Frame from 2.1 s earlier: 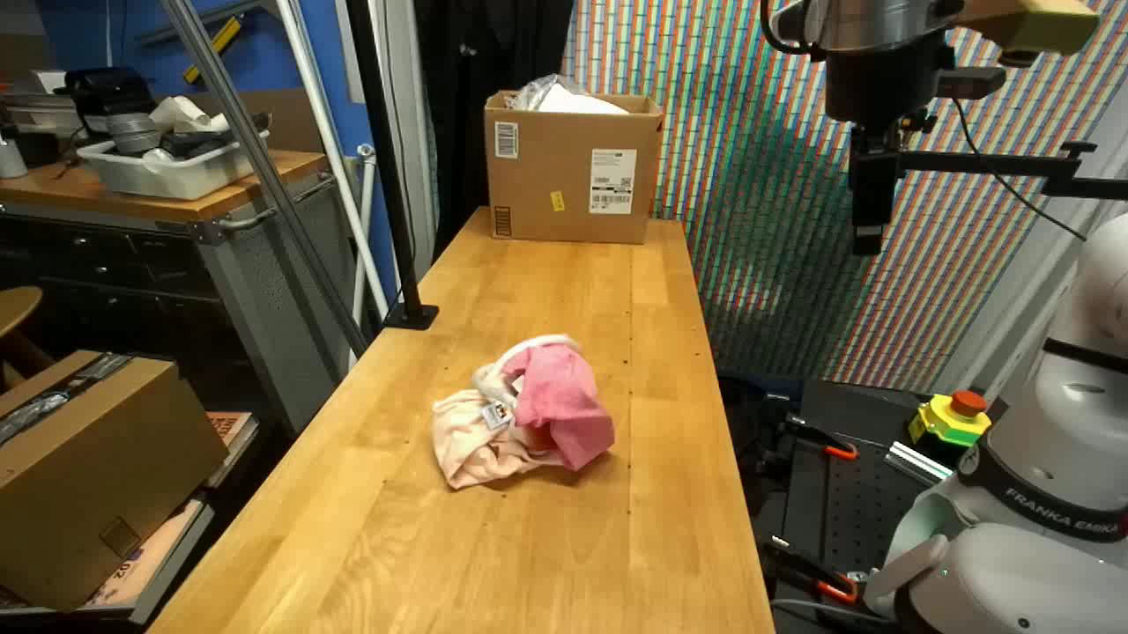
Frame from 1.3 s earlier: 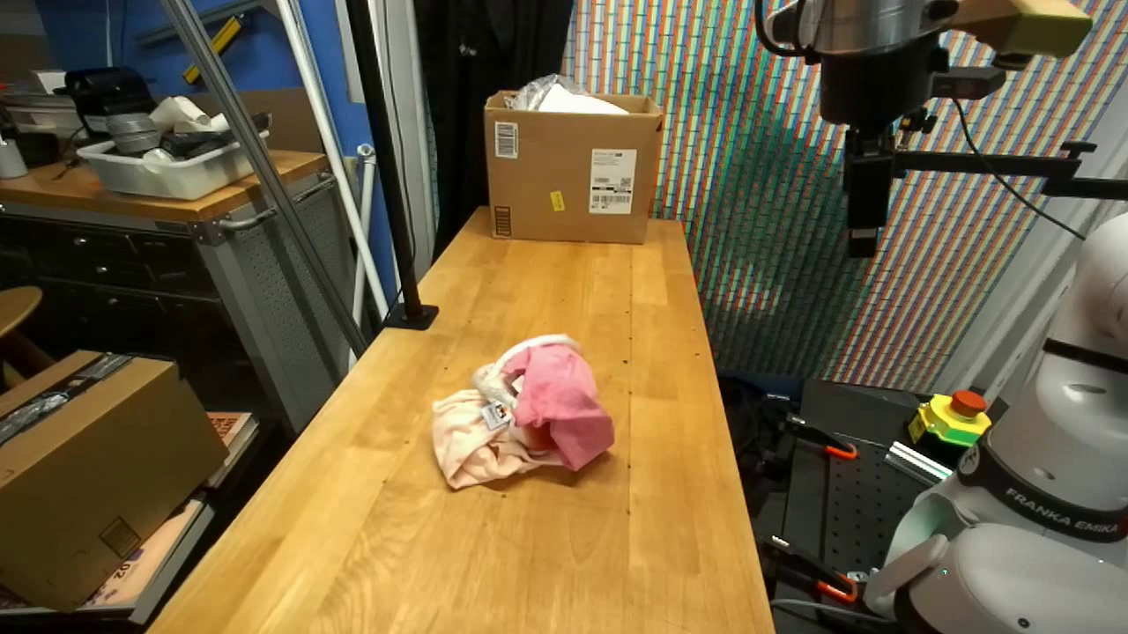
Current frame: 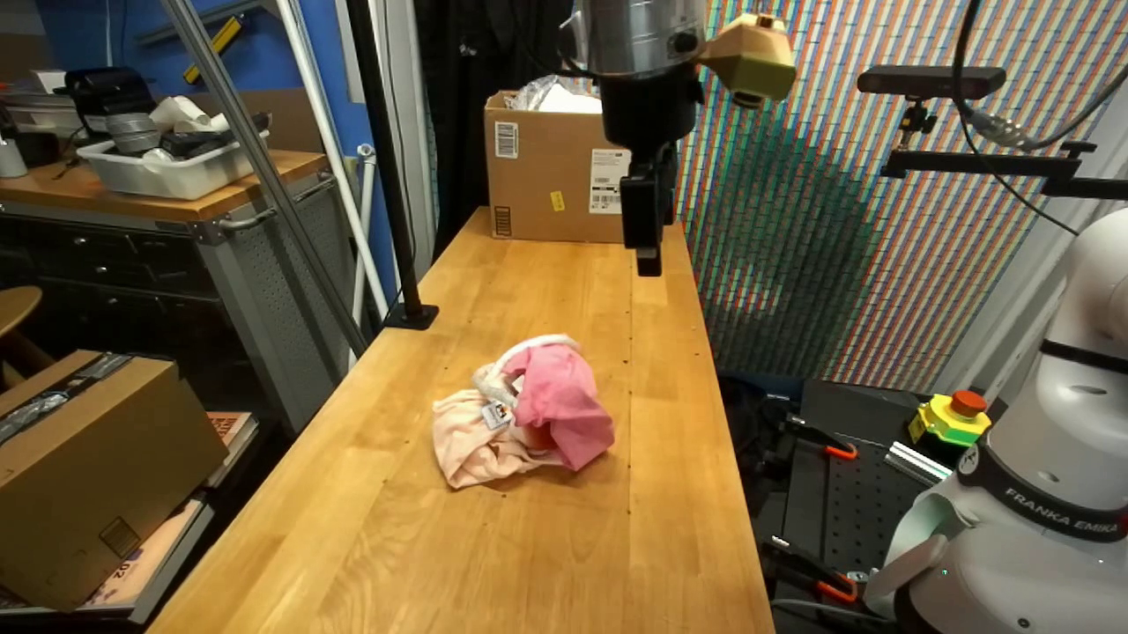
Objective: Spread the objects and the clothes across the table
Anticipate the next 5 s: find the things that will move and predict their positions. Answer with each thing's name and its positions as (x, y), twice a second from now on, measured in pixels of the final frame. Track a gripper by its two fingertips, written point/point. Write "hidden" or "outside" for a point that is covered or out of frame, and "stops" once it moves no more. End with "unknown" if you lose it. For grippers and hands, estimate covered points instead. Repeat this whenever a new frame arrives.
gripper: (662, 222)/(651, 269) (602, 244)/(589, 297) (550, 272)/(539, 332) (509, 303)/(499, 366) (497, 320)/(483, 379) (501, 327)/(482, 381) (506, 346)/(484, 400) (512, 362)/(488, 417) (519, 368)/(496, 421) (517, 367)/(494, 420) (517, 382)/(501, 419)

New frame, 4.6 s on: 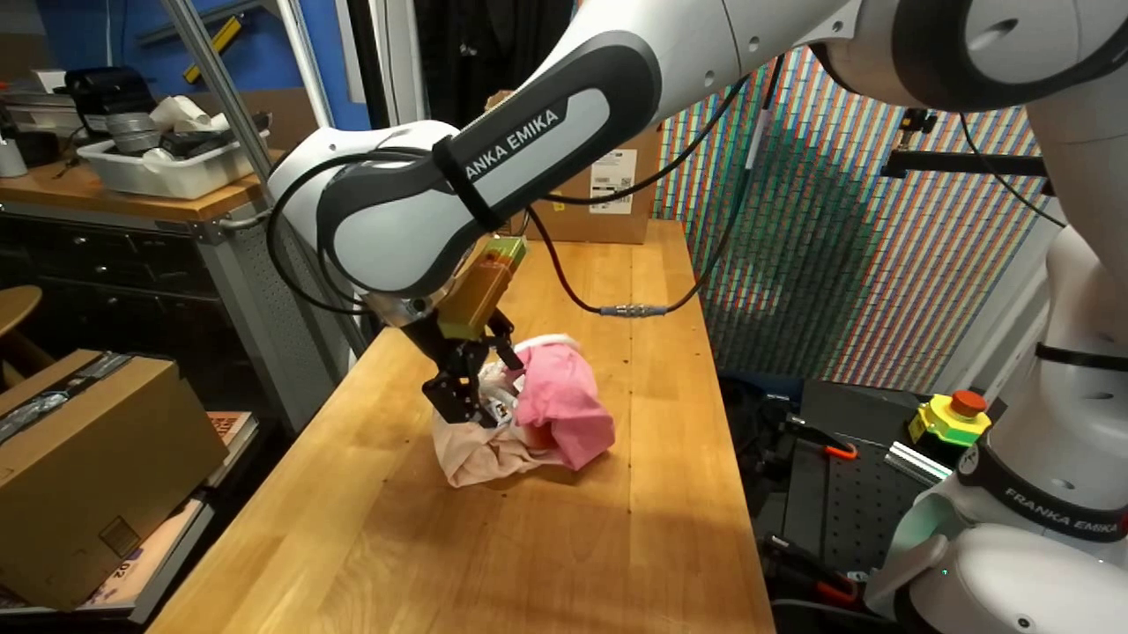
white rope: (522, 368) (523, 367) (525, 367) (521, 360) (515, 349) (517, 309) (520, 269) (527, 231) (551, 198) (580, 167) (601, 149)
pink cloth: (562, 403) (562, 403) (562, 403) (562, 403) (562, 403) (560, 383) (558, 363) (558, 352) (561, 377) (564, 394) (564, 393)
gripper: (517, 367)/(493, 420) (516, 386)/(502, 418) (508, 399)/(505, 405) (497, 380)/(495, 387) (473, 310)/(471, 317) (460, 221)/(456, 228) (480, 121)/(476, 128) (527, 13)/(522, 22) outside outside outside

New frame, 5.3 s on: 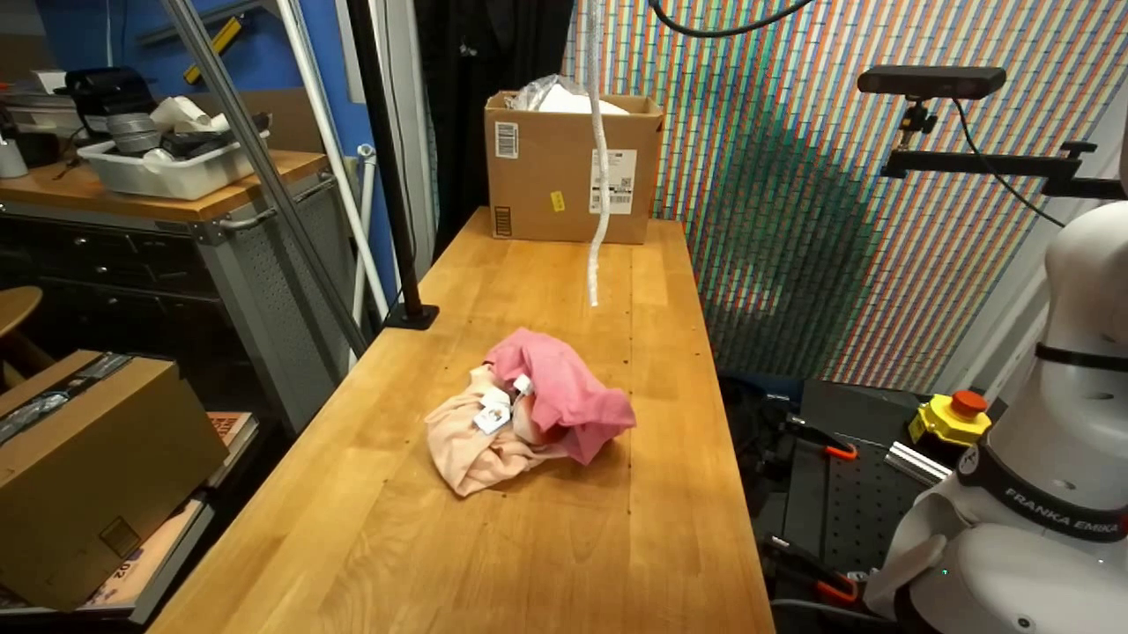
white rope: (599, 146) (600, 149) (601, 153) (600, 166) (598, 200) (601, 230) (608, 254) (612, 273) stops
gripper: outside outside outside (640, 46)/(639, 51) (634, 123)/(633, 128) (633, 184)/(632, 187) (653, 226)/(653, 229) (658, 243)/(658, 255) (647, 226)/(648, 256) (633, 217)/(641, 251) (620, 247)/(635, 283)

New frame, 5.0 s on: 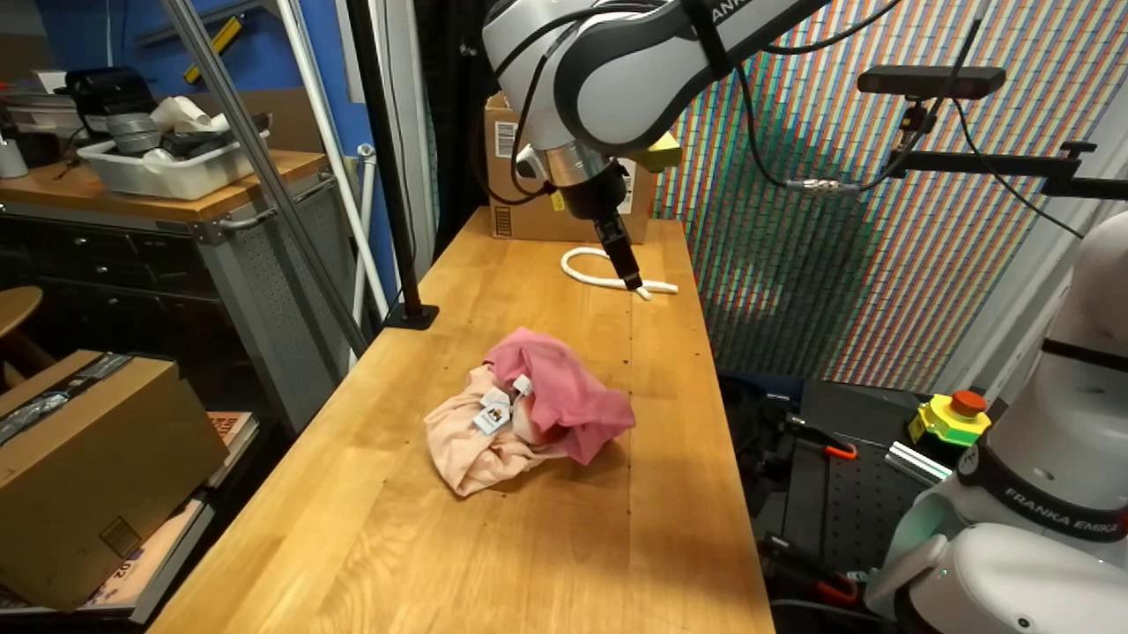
gripper: (620, 247)/(635, 283) (605, 277)/(621, 316) (596, 320)/(613, 366) (583, 354)/(601, 404) (575, 379)/(596, 431) (578, 381)/(599, 433) (584, 364)/(603, 416) (588, 371)/(606, 424) (594, 390)/(602, 416) (597, 401)/(598, 404) (595, 369)/(595, 372)

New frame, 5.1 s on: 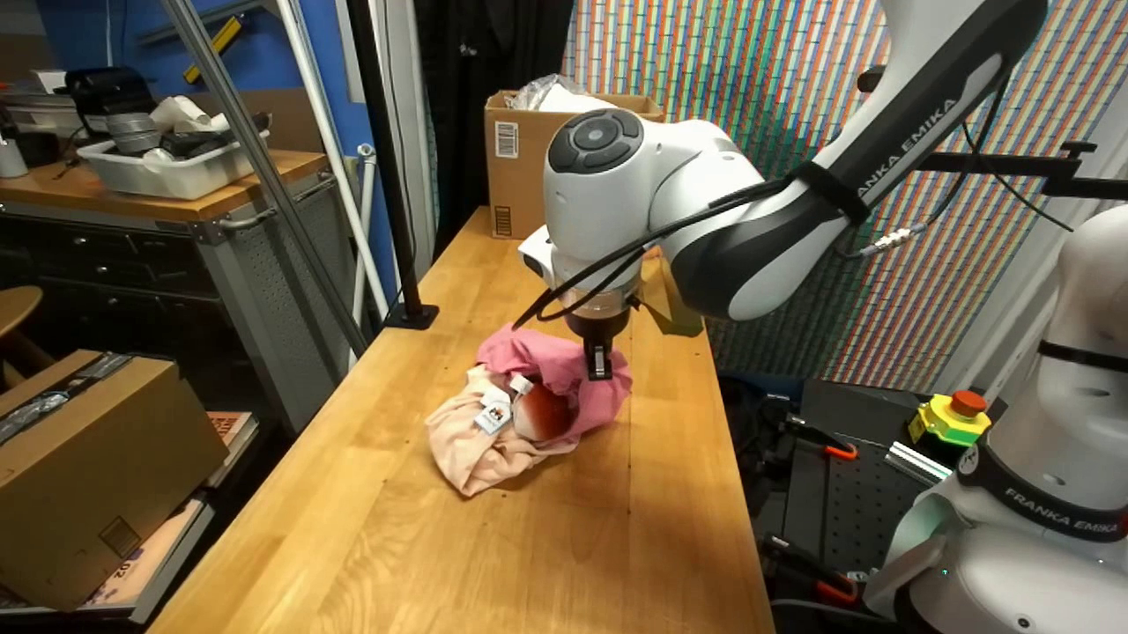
pink cloth: (562, 373) (566, 339) (564, 296) (550, 229) (528, 181) (513, 160) (513, 127) (513, 115) (538, 123) (509, 126) (480, 128)
gripper: (595, 363)/(595, 366) (596, 298)/(596, 301) (591, 221)/(590, 225) (577, 154)/(576, 158) (557, 101)/(556, 104) (537, 81)/(535, 85) (531, 43)/(530, 46) (533, 40)/(533, 42) (550, 51)/(551, 52) (517, 60)/(517, 61) (503, 64)/(503, 65)

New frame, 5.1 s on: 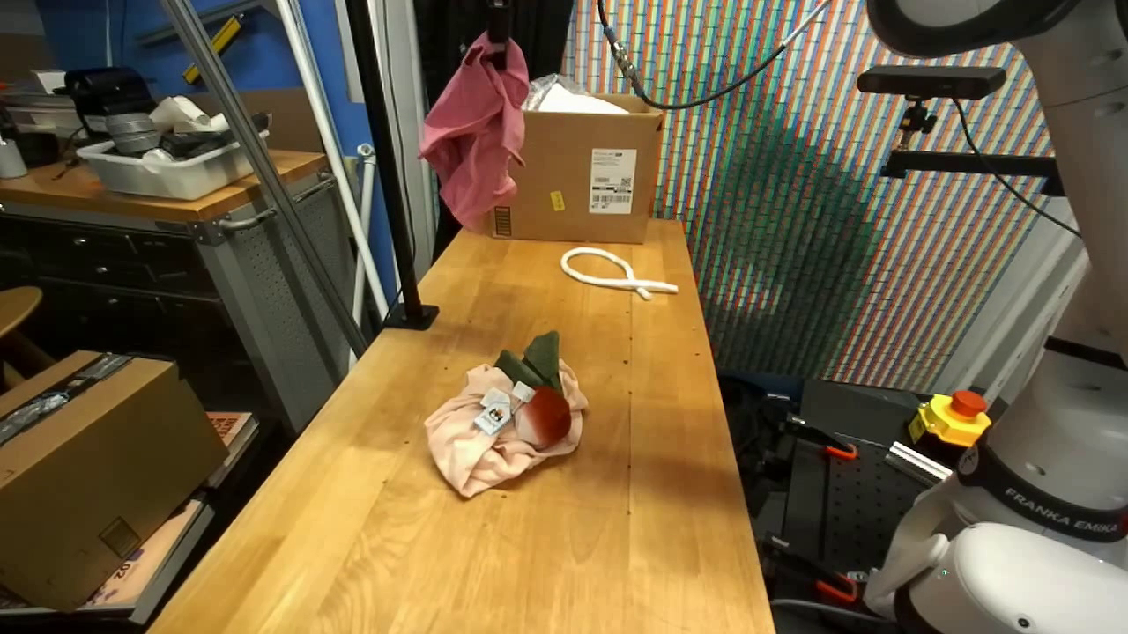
pink cloth: (476, 129) (458, 151) (458, 171) (460, 177) (481, 280) (486, 299) stops
gripper: (501, 65)/(501, 67) (482, 91)/(482, 92) (481, 113)/(481, 115) (483, 119)/(483, 121) (486, 118)/(486, 127) (490, 104)/(492, 129) (517, 113)/(521, 137) (516, 125)/(525, 148) (514, 191)/(528, 215) (522, 281)/(543, 313) (567, 325)/(602, 359)

